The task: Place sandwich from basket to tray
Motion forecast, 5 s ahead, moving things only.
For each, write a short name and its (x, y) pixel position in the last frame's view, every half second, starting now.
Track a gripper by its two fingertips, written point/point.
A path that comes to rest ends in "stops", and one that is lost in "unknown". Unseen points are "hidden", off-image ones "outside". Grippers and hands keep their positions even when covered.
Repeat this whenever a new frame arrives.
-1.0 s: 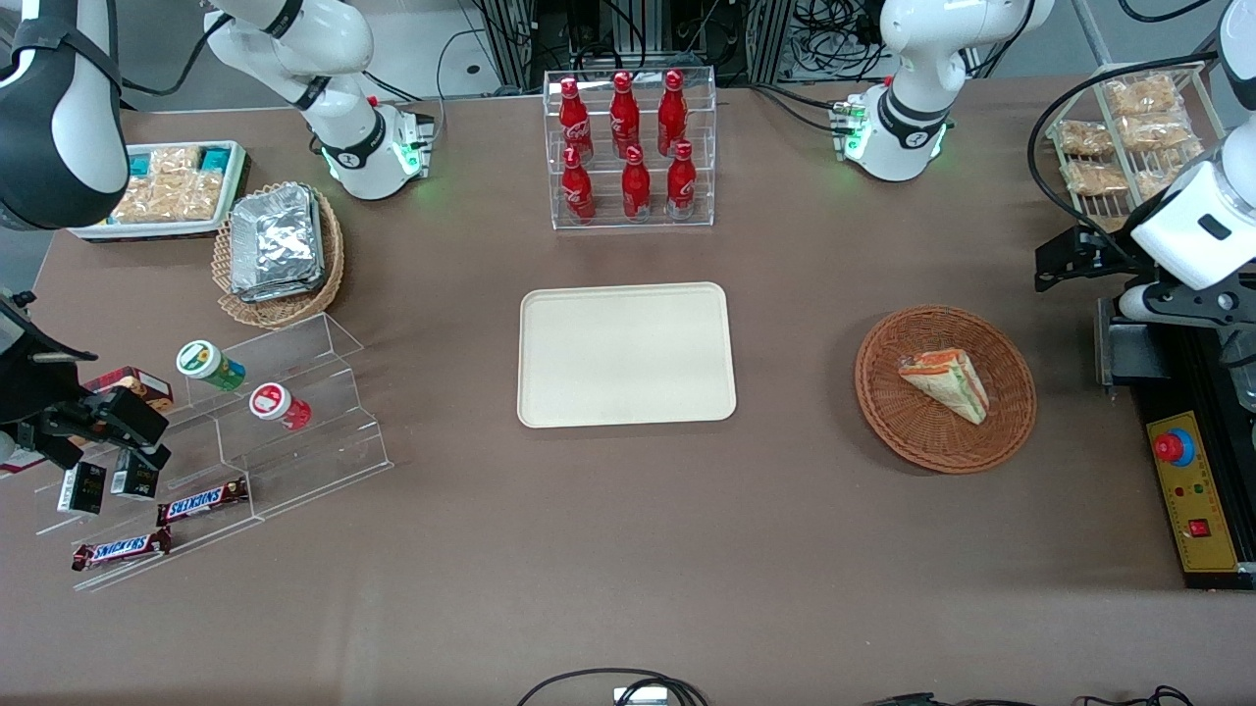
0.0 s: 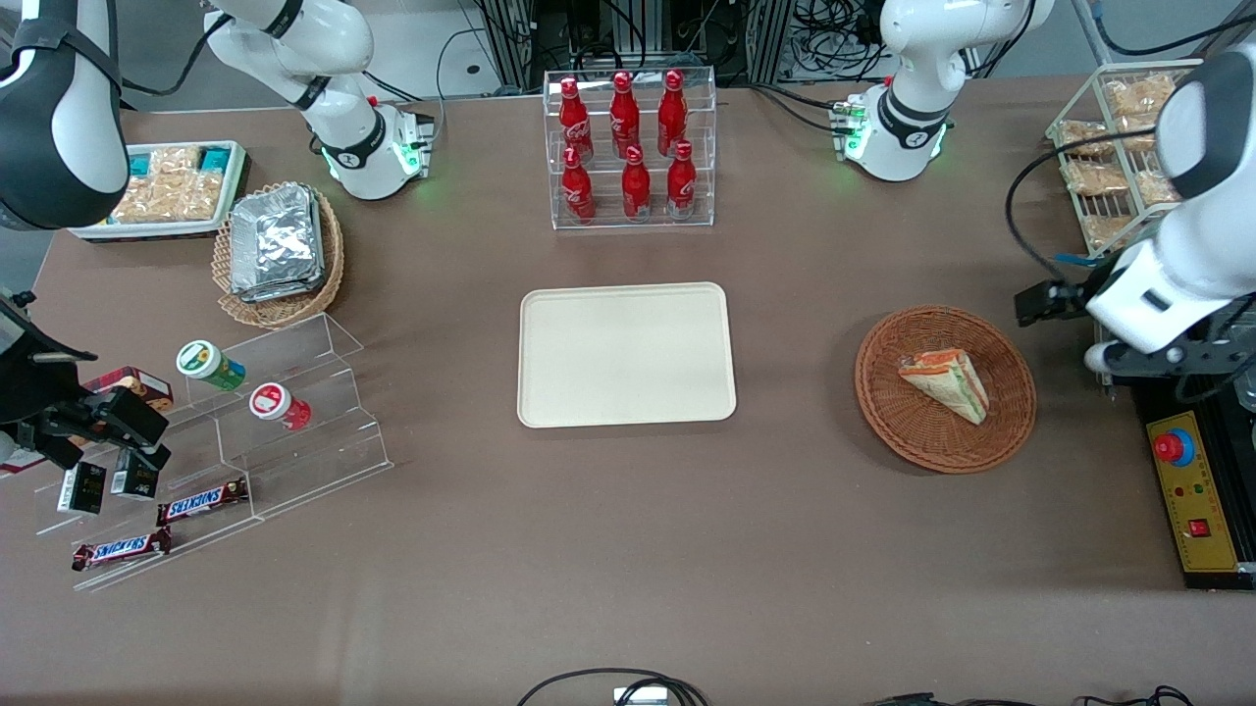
wrapped triangular sandwich: (946, 382) (946, 382) (946, 382) (946, 382) (946, 382) (946, 382) (946, 382) (967, 377) (927, 388) (838, 377) (750, 345)
gripper: (1023, 321)/(1099, 319) (975, 362)/(1035, 345) (967, 370)/(1014, 340) (959, 383)/(994, 346) (945, 395)/(973, 354) (935, 396)/(962, 358) (939, 385)/(953, 369) (961, 372)/(969, 363) (925, 381)/(935, 374) (820, 356)/(833, 353) (738, 322)/(750, 321)

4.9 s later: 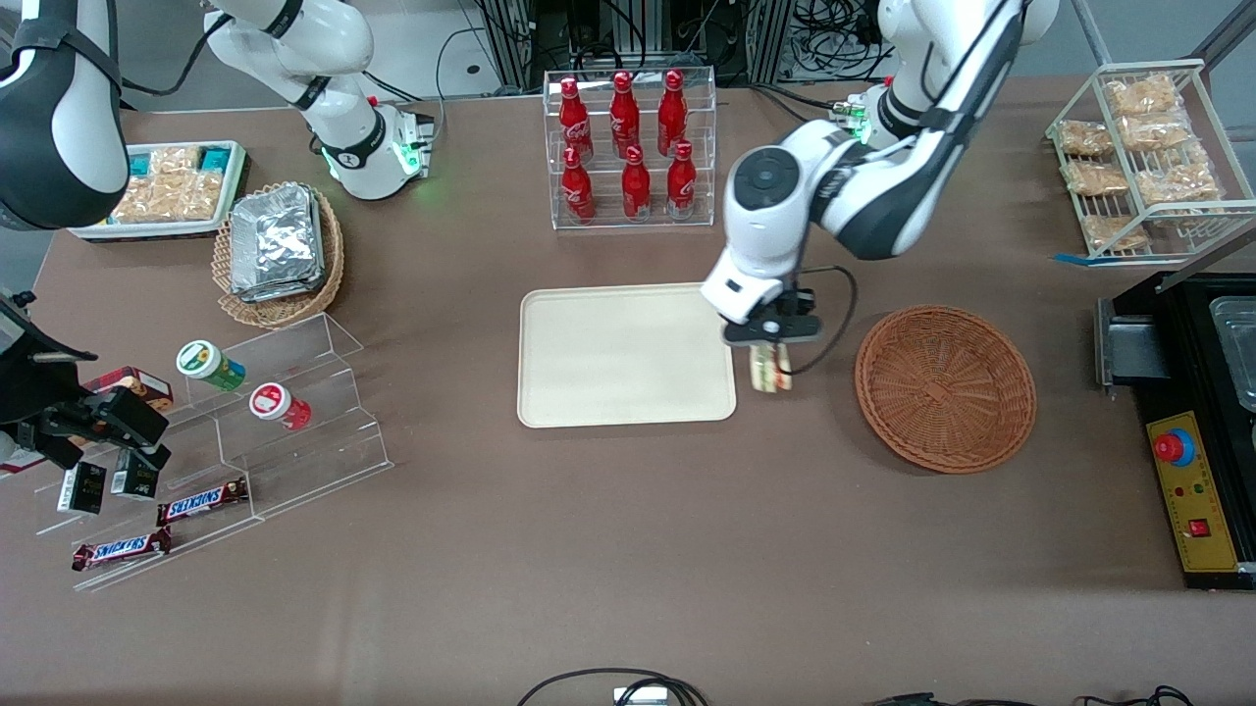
wrapped triangular sandwich: (769, 353) (703, 324) (687, 322) stops
gripper: (761, 332)/(773, 331) (698, 306)/(709, 307) (687, 306)/(697, 308) (686, 308)/(695, 309) (684, 311)/(695, 312) (674, 311)/(705, 314) (671, 322)/(714, 323) (692, 365)/(747, 354) (788, 402)/(844, 375) (898, 395)/(962, 369) (1001, 346)/(1074, 328)

